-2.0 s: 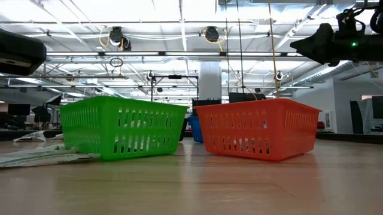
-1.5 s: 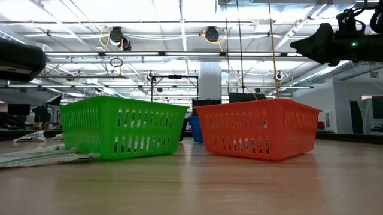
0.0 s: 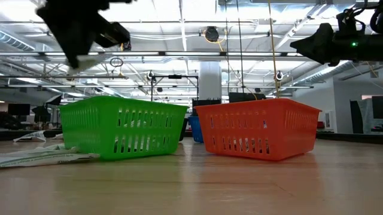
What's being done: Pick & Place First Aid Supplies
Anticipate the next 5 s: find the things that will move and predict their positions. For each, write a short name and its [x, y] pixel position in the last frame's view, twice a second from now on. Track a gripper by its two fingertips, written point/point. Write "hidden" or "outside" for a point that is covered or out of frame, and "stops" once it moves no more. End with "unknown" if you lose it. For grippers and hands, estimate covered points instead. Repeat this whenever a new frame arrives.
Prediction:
white sealed medical packet: [84, 62] [99, 93] hidden hidden hidden hidden hidden hidden hidden hidden hidden
long white and green packet: [35, 154] [35, 154] [35, 154] [35, 154] [35, 154] [35, 154] [35, 153] [32, 143] [28, 117] [57, 86] [115, 81]
robot's left gripper: [82, 68]/[82, 68] [108, 98]/[108, 98] [112, 115]/[108, 114] [116, 101]/[114, 93] [78, 86]/[79, 74] [21, 85]/[10, 73] [19, 129]/[9, 125] [14, 156]/[4, 157] outside [56, 83]/[56, 83] [98, 103]/[98, 103]

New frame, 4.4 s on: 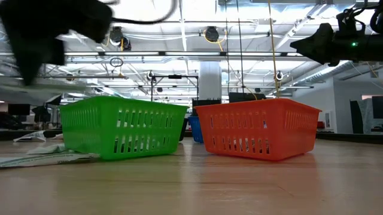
long white and green packet: [38, 87] [115, 81] hidden hidden hidden hidden hidden hidden hidden hidden hidden
long white and green packet: [42, 160] [42, 160] [42, 160] [42, 160] [42, 160] [41, 160] [36, 159] [52, 140] [82, 108] [112, 76] [118, 91]
robot's left gripper: [32, 85]/[32, 85] [97, 94]/[97, 94] [102, 113]/[104, 110] [94, 88]/[103, 73] [6, 74]/[3, 51] outside [1, 159]/outside outside [25, 63]/[25, 63] [101, 60]/[101, 60] [99, 99]/[99, 99]

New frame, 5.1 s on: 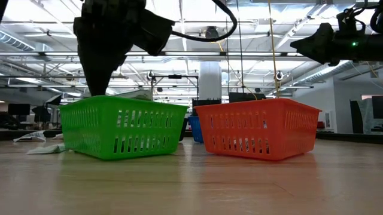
white sealed medical packet: [50, 149] [50, 149] [50, 149] [50, 149] [50, 149] [49, 148] [46, 148] [28, 136] [10, 96] [48, 74] [120, 59]
robot's left gripper: [100, 100]/[100, 99] [102, 103]/[105, 96] [103, 82]/[98, 74] [79, 87]/[56, 80] [71, 114]/[50, 111] [71, 136]/[51, 136] [64, 148]/[44, 150] [48, 148]/[47, 148] [28, 98]/[28, 98] [64, 80]/[64, 80] [119, 69]/[119, 69]

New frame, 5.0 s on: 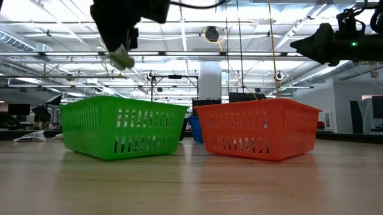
white sealed medical packet: [120, 59] [119, 102] hidden hidden hidden hidden hidden hidden hidden hidden hidden
robot's left gripper: [119, 69]/[119, 69] [118, 104]/[118, 104] [125, 98]/[128, 91] [139, 75]/[144, 63] [133, 89]/[142, 83] [116, 94]/[128, 91] [111, 121]/[119, 121] [107, 138]/[110, 140] [106, 139]/[106, 139] [105, 109]/[105, 109] [124, 98]/[124, 98]

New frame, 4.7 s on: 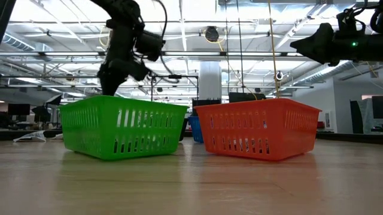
robot's left gripper: [105, 103]/[105, 103] [124, 96]/[124, 96] [142, 115]/[142, 115] [153, 120]/[155, 119] [151, 105]/[158, 101] [113, 107]/[120, 104] [68, 115]/[79, 116] [62, 134]/[73, 137] [69, 139]/[71, 140] [74, 116]/[74, 116] [86, 104]/[86, 104]

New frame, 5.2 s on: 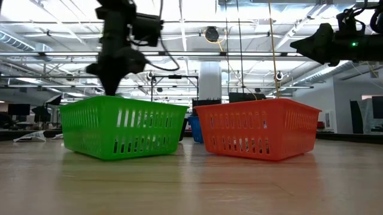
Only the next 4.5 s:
robot's left gripper: [110, 100]/[110, 100] [143, 94]/[143, 94] [151, 121]/[151, 121] [150, 121]/[159, 119] [147, 111]/[159, 107] [133, 105]/[145, 102] [80, 118]/[98, 119] [65, 125]/[84, 128] [58, 134]/[77, 138] [66, 141]/[68, 142]

